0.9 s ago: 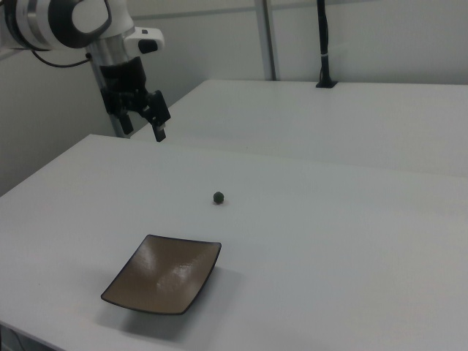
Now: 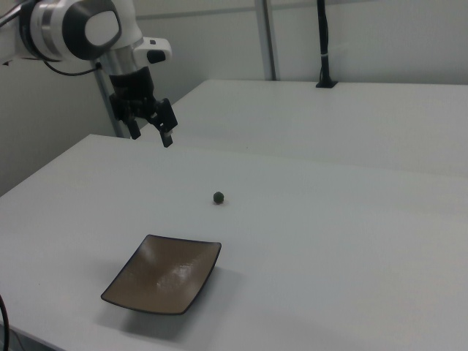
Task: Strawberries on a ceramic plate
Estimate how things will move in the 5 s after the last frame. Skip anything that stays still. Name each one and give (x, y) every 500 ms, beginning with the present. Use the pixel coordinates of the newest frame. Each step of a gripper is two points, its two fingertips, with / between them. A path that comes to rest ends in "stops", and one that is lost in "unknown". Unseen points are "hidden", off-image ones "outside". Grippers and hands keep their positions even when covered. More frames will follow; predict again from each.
small red strawberry: (219, 198) (219, 198) (219, 198) (219, 198) (219, 198) (219, 198) (219, 198) (218, 198) (218, 198) (217, 193) (214, 180)
gripper: (168, 145)/(139, 138) (190, 140)/(162, 133) (213, 149)/(186, 142) (227, 163)/(201, 156) (226, 177)/(201, 171) (227, 188)/(202, 183) (230, 193)/(205, 189) (229, 194)/(208, 191) (226, 197)/(212, 195) (223, 196)/(214, 195) (221, 176)/(212, 175)

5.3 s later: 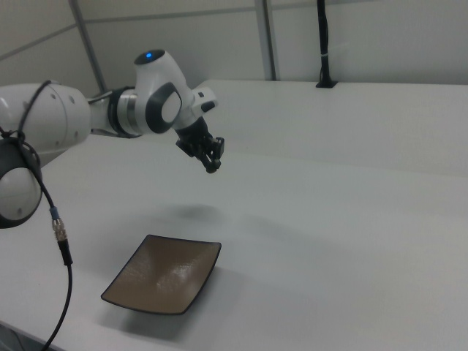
small red strawberry: (211, 167) (190, 168) (168, 170) (161, 197) (153, 223) (158, 250) (158, 265) (156, 276) (155, 280) stops
gripper: (218, 166)/(209, 166) (201, 160)/(190, 159) (177, 170)/(165, 169) (165, 190)/(151, 189) (160, 224)/(147, 223) (168, 247)/(155, 247) (172, 265)/(159, 264) (182, 259)/(148, 258) (187, 199)/(151, 198) (182, 156)/(149, 152) (165, 143)/(134, 138)

